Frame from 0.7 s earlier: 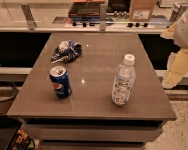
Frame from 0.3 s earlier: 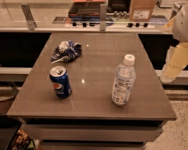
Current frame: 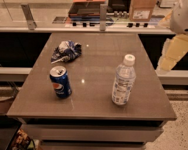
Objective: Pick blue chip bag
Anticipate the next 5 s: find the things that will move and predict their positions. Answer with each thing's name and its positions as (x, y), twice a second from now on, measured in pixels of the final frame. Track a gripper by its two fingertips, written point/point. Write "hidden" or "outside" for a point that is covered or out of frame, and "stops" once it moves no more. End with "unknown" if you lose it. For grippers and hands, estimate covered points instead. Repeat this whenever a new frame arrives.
robot gripper: (160, 72)/(159, 24) (150, 63)/(155, 17) (138, 57)/(147, 14) (125, 53)/(139, 13) (116, 52)/(130, 13) (109, 52)/(122, 15) (102, 53)/(114, 16) (94, 57)/(105, 21) (85, 61)/(96, 27) (77, 64)/(88, 31) (71, 65)/(82, 32)

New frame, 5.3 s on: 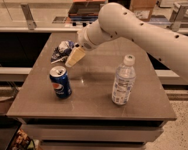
blue chip bag: (67, 52) (67, 52) (67, 52) (67, 52) (66, 52) (65, 51) (65, 50) (65, 49) (65, 47) (66, 41) (67, 35)
robot gripper: (68, 65)/(78, 33) (65, 65)/(74, 32) (64, 64)/(72, 32) (64, 64)/(71, 32) (64, 63)/(69, 37) (64, 58)/(67, 42) (64, 54)/(66, 43) (65, 51)/(67, 41) (65, 47)/(67, 40) (67, 41)/(69, 34) (68, 34)/(70, 28)

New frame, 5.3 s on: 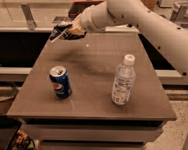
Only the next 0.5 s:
blue chip bag: (67, 31) (66, 25)
robot gripper: (69, 30)/(71, 24) (68, 24)/(71, 18)

